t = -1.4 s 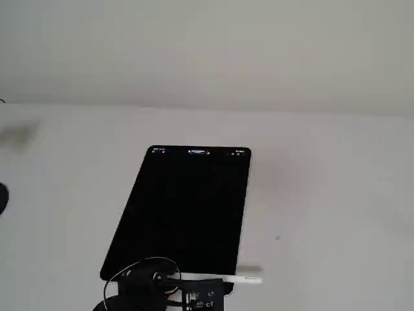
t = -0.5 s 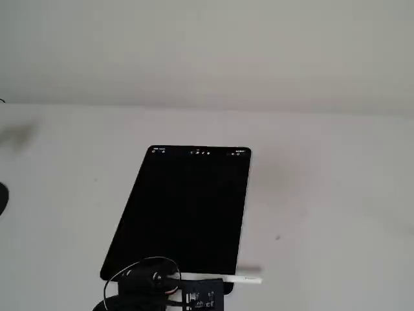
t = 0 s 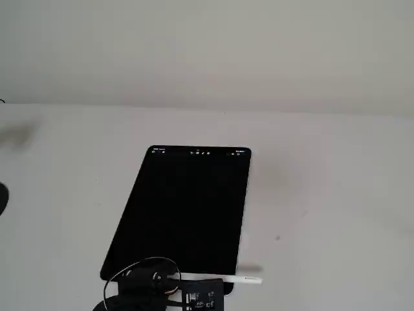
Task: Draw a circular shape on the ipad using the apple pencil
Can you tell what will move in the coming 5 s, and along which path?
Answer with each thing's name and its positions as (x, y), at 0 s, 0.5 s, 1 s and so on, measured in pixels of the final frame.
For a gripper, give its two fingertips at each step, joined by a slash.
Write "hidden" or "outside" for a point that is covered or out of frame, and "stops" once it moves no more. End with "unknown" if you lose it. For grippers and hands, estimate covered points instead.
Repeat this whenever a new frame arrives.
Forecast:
white Apple Pencil: (202, 277) (186, 247) (170, 218) (154, 184) (166, 163) (183, 161) (182, 162) (179, 164) (178, 166) (182, 166) (184, 163)
black robot gripper: (166, 271)/(166, 279) (159, 250)/(162, 256) (152, 228)/(158, 233) (145, 203)/(154, 205) (162, 183)/(171, 182) (179, 180)/(188, 179) (179, 181)/(188, 180) (178, 183)/(187, 182) (179, 188)/(188, 186) (183, 190)/(192, 187) (186, 186)/(195, 184)

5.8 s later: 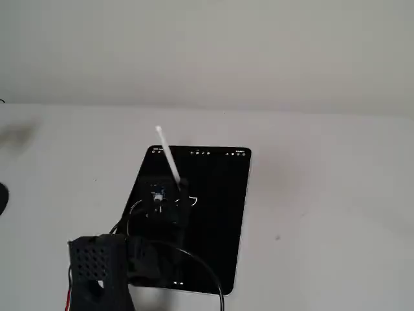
white Apple Pencil: (171, 162) (196, 154) (206, 174) (206, 222) (209, 272) (210, 274) (212, 276) stops
black robot gripper: (175, 184)/(184, 181) (176, 165)/(182, 171) (166, 175)/(169, 185) (164, 217)/(165, 227) (171, 266)/(171, 275) (172, 267)/(172, 276) (173, 269)/(173, 278) stops

